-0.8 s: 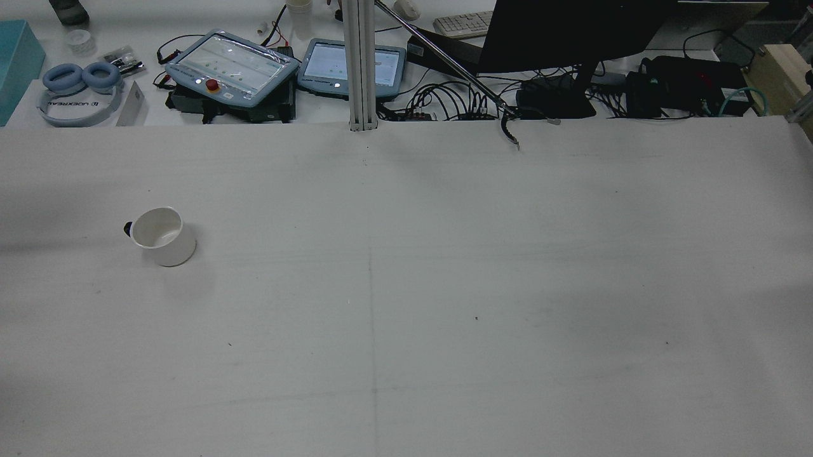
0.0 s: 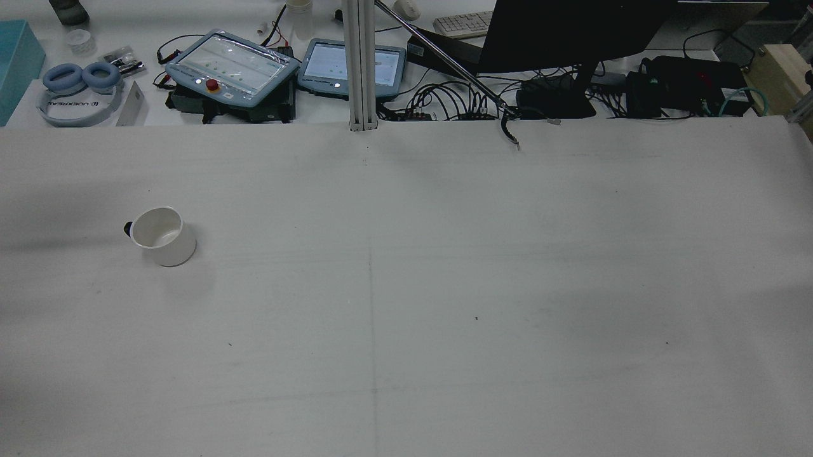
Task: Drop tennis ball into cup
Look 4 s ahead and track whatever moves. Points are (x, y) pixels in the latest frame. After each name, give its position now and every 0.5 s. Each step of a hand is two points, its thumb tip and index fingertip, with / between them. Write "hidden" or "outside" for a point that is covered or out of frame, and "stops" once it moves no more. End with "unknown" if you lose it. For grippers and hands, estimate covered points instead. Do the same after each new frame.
yellow tennis ball: hidden (44, 141) (69, 153) (93, 163) (122, 184) (137, 200) (150, 222) (167, 237) (169, 237)
five-fingered robot hand: outside (93, 179)/(105, 107) (113, 189)/(124, 119) (132, 201)/(143, 130) (151, 222)/(169, 151) (160, 238)/(181, 163) (159, 238)/(177, 160) (159, 235)/(175, 158) outside

